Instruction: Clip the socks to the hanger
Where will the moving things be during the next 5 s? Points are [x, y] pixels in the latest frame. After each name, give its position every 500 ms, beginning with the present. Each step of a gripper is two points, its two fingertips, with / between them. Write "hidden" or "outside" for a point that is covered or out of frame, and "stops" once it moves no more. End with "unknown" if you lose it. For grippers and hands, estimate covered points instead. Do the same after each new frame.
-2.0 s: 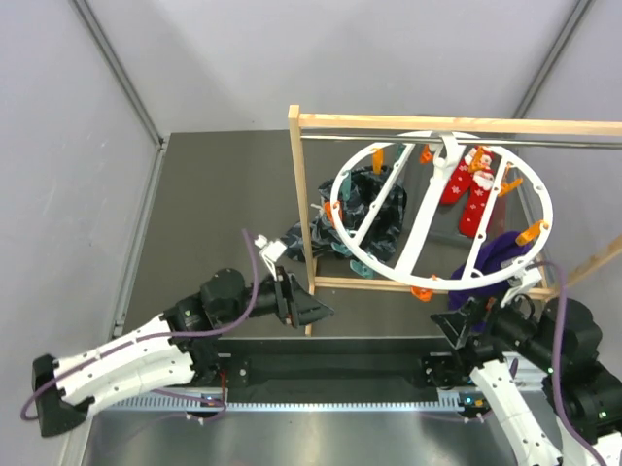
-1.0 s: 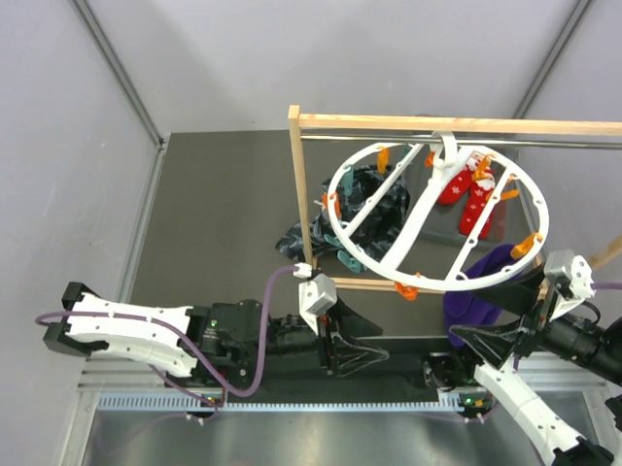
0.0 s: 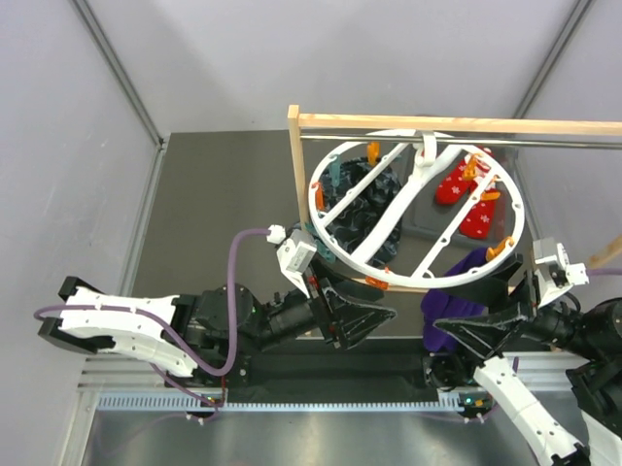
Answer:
white round clip hanger: [417, 209] [420, 211] [421, 212] [420, 212] [431, 210] [426, 207] [421, 203] [429, 202] [430, 198] [430, 193] [429, 192]
purple socks: [455, 298] [459, 296] [460, 296] [460, 297] [470, 288] [474, 282] [468, 277] [478, 268] [481, 254] [482, 245] [479, 247]
dark orange clip: [377, 281] [385, 286] [384, 286] [383, 282] [415, 290] [413, 288] [428, 288] [432, 283] [436, 277] [442, 272] [447, 277]
light orange clip: [489, 194] [493, 196] [493, 196] [493, 201] [500, 184] [494, 179] [485, 168] [485, 160] [479, 153] [486, 149] [486, 149]
robot's left gripper: [384, 293]/[396, 311] [381, 294]/[396, 313] [371, 285]/[391, 304] [388, 285]/[400, 294] [419, 295]/[429, 303] [411, 287]/[439, 307] [417, 284]/[430, 292] [425, 284]/[438, 293] [420, 277]/[449, 289] [434, 271]/[463, 278] [438, 270]/[452, 274]
robot's right gripper: [434, 314]/[438, 283] [436, 305]/[443, 278] [436, 299]/[446, 274] [447, 311]/[461, 280] [444, 314]/[452, 288] [437, 307]/[442, 283] [432, 299]/[436, 277] [432, 292]/[433, 287] [433, 287]/[434, 283] [438, 280]/[439, 277] [441, 281]/[443, 278]

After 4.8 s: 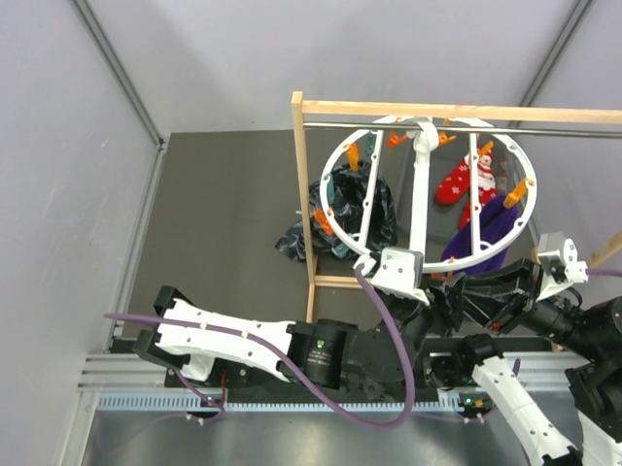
white round clip hanger: [429, 193] [429, 191] [423, 191] [419, 191] [418, 191] [411, 190] [424, 192] [421, 191] [422, 184] stops
purple socks: [479, 245] [479, 251] [471, 263] [464, 274] [461, 284] [455, 287] [466, 290] [461, 289] [460, 289] [462, 285] [460, 290]
dark patterned socks: [345, 211] [346, 213] [346, 209] [347, 206] [349, 205] [343, 202] [351, 205] [348, 204] [349, 200] stops
dark orange clip: [444, 273] [451, 283] [432, 288] [410, 289] [396, 287] [393, 286] [392, 286] [394, 286] [393, 285] [400, 284] [393, 284]
light orange clip: [484, 149] [488, 149] [487, 154] [490, 164] [492, 173] [480, 164] [500, 174] [494, 173] [497, 169] [491, 160] [499, 165]
robot's left gripper: [433, 269]/[461, 275] [448, 275]/[451, 276] [424, 280]/[429, 282] [405, 278]/[410, 280] [392, 275]/[397, 277] [390, 275]/[395, 277] [388, 274]/[394, 276] [390, 276]/[395, 278] [391, 276]/[396, 278] [395, 276]/[400, 278] [390, 275]/[395, 277]
robot's right gripper: [440, 280]/[442, 276] [439, 293]/[452, 268] [494, 292]/[527, 274] [513, 259]/[549, 272] [525, 237]/[539, 245] [531, 234]/[542, 245] [505, 210]/[515, 221] [488, 177]/[496, 184] [473, 175]/[484, 180] [473, 180]/[487, 186] [476, 183]/[476, 183]

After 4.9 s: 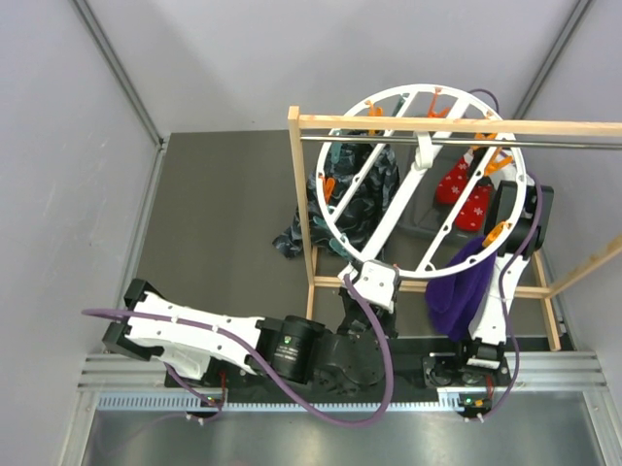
white round clip hanger: [421, 182] [422, 183] [421, 185] [427, 193] [423, 195] [419, 194] [419, 194] [419, 193] [419, 192] [420, 189] [417, 186]
red Santa sock: [475, 199] [467, 201] [465, 210] [474, 224] [481, 238] [492, 243] [496, 246] [498, 257] [523, 279] [486, 321] [443, 358]
purple socks: [461, 289] [456, 295] [452, 302] [446, 319] [441, 321] [436, 324] [437, 324] [437, 323] [439, 322] [443, 313] [447, 301]
dark patterned socks: [346, 198] [349, 198] [351, 198] [358, 201] [358, 202] [356, 201] [356, 201] [356, 201] [356, 201] [353, 201] [349, 200]
dark orange clip: [394, 284] [386, 284] [376, 283] [369, 282] [362, 281] [358, 280] [358, 280] [360, 281] [362, 282] [371, 285] [377, 287]
light orange clip: [499, 164] [501, 172] [498, 185] [508, 205] [507, 211] [502, 210] [500, 205] [501, 199] [501, 195] [502, 183] [498, 179]
robot's left gripper: [390, 275]/[395, 277] [381, 275]/[386, 277] [376, 274]/[381, 276] [366, 272]/[370, 274] [356, 268]/[360, 270] [353, 268]/[357, 269] [353, 268]/[358, 270] [357, 270]/[361, 272] [357, 271]/[361, 272] [364, 273]/[368, 275] [373, 275]/[377, 277]
robot's right gripper: [476, 183]/[477, 184] [475, 178]/[475, 178] [477, 196]/[477, 196] [483, 221]/[483, 221] [500, 243]/[500, 243] [501, 235]/[501, 235] [502, 230]/[502, 230] [508, 247]/[508, 247] [523, 273]/[523, 273] [502, 303]/[502, 303] [452, 351]/[452, 351]

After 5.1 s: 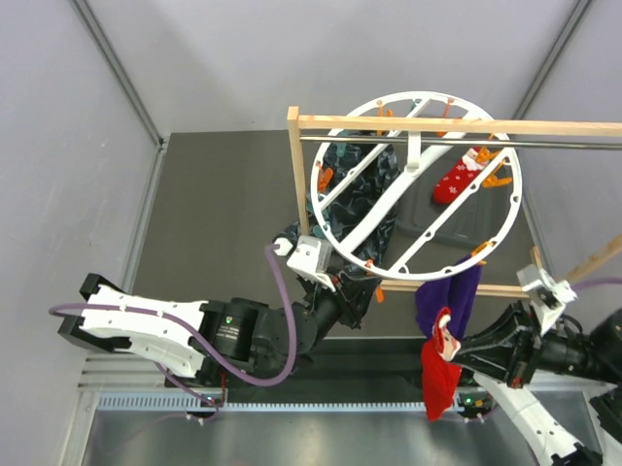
white round clip hanger: [416, 185] [423, 187] [410, 185] [406, 183] [409, 182] [413, 182] [409, 188] [407, 193] [406, 193] [416, 200] [415, 209]
red Santa sock: [440, 363] [434, 342] [429, 327] [428, 325] [428, 326] [428, 327] [428, 329] [427, 325] [424, 320] [390, 296] [350, 286]
purple socks: [447, 299] [450, 308] [454, 289] [455, 287] [456, 286] [457, 285] [457, 285] [458, 285] [458, 285] [461, 293] [439, 324]
dark patterned socks: [349, 200] [354, 202] [342, 203] [337, 201] [337, 202] [337, 203] [335, 208] [334, 212] [334, 212] [341, 211] [354, 212]
dark orange clip: [377, 287] [381, 290] [402, 292] [411, 293] [414, 293] [416, 293] [414, 288] [416, 290] [417, 290] [392, 276] [349, 267]
light orange clip: [497, 180] [502, 181] [484, 163] [476, 158] [477, 155] [477, 153] [473, 154] [471, 154] [470, 155] [489, 170] [496, 216]
robot's left gripper: [372, 275]/[376, 276] [375, 276]/[379, 276] [396, 278]/[401, 279] [406, 281]/[410, 281] [407, 281]/[412, 282] [410, 281]/[415, 282] [401, 285]/[424, 290] [390, 294]/[421, 307] [420, 304]/[428, 309] [397, 293]/[398, 293] [341, 281]/[349, 284]
robot's right gripper: [445, 349]/[445, 349] [432, 326]/[432, 326] [429, 313]/[429, 313] [426, 311]/[426, 311] [426, 313]/[426, 313] [427, 316]/[427, 316] [427, 315]/[427, 315] [427, 311]/[427, 310] [424, 310]/[425, 308] [458, 314]/[474, 294] [475, 286]/[499, 277]

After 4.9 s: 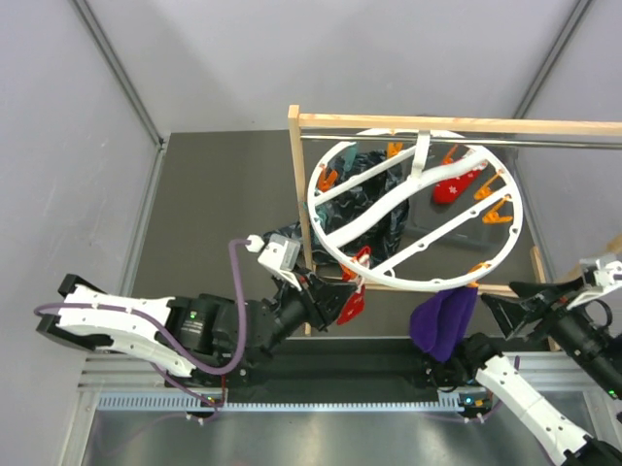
red Santa sock: [353, 287] [334, 278] [325, 276] [323, 280] [328, 275] [312, 252] [319, 238] [320, 237] [320, 235] [315, 244] [316, 247]
purple socks: [442, 321] [414, 338] [408, 341] [417, 335] [403, 335] [336, 316] [335, 320] [334, 320] [333, 320] [371, 328] [381, 333]
dark patterned socks: [353, 212] [359, 214] [362, 215] [362, 215] [364, 215] [379, 230] [386, 225] [386, 224] [386, 219] stops
dark orange clip: [352, 269] [330, 256] [320, 249] [320, 248] [319, 245] [311, 197] [312, 187] [312, 185] [312, 189] [312, 198] [312, 202]
light orange clip: [497, 214] [495, 232] [493, 241] [493, 242] [491, 245] [469, 268] [460, 272] [460, 276] [464, 271] [470, 272] [472, 272]
robot's left gripper: [349, 282]/[354, 284] [301, 284]/[313, 294] [387, 329]/[412, 367] [397, 310]/[427, 335] [398, 310]/[398, 310] [332, 299]/[333, 299] [330, 303]/[331, 304] [330, 303]/[331, 304] [329, 303]/[330, 303] [322, 302]/[345, 322] [391, 357]/[391, 398]
robot's right gripper: [483, 288]/[508, 279] [422, 297]/[429, 281] [424, 302]/[428, 286] [436, 296]/[443, 282] [453, 284]/[467, 276] [472, 297]/[481, 286] [453, 296]/[461, 275] [440, 288]/[445, 272] [440, 279]/[442, 273] [444, 280]/[446, 275] [445, 283]/[447, 278]

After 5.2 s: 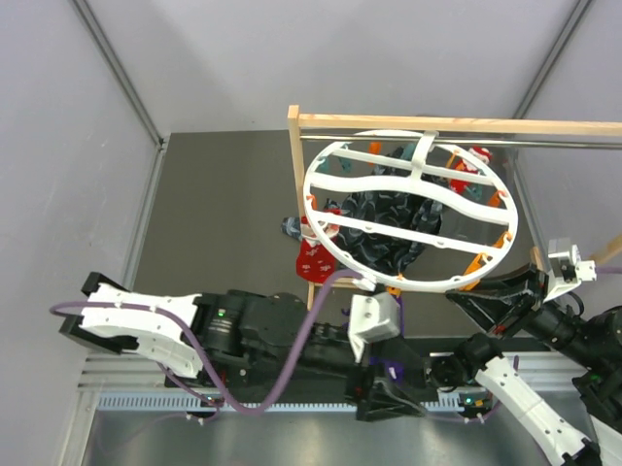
red Santa sock: [317, 247] [314, 243] [321, 229] [328, 220] [330, 219] [330, 217] [330, 214] [329, 213] stops
purple socks: [379, 334] [362, 335] [366, 326] [370, 317] [387, 313] [376, 313] [364, 313] [358, 318] stops
dark orange clip: [312, 203] [314, 182] [317, 176] [320, 174] [322, 173] [323, 169] [323, 166] [324, 164] stops
light orange clip: [472, 273] [463, 282] [461, 285] [461, 289] [460, 295] [459, 290] [459, 286] [458, 285] [458, 289] [459, 286] [459, 282]
robot's left gripper: [424, 364]/[427, 410] [431, 297]/[460, 338] [427, 279]/[463, 308] [432, 277]/[464, 299] [453, 290]/[481, 316] [461, 293]/[481, 313] [452, 280]/[476, 298] [457, 281]/[468, 290] [455, 277]/[466, 283] [456, 277]/[466, 282] [448, 275]/[469, 284]
robot's right gripper: [446, 286]/[448, 281] [443, 295]/[445, 290] [438, 303]/[439, 297] [438, 313]/[438, 307] [438, 314]/[438, 308] [438, 314]/[438, 309] [437, 315]/[437, 310] [437, 315]/[437, 308] [448, 321]/[452, 297] [444, 309]/[446, 294] [442, 303]/[442, 299]

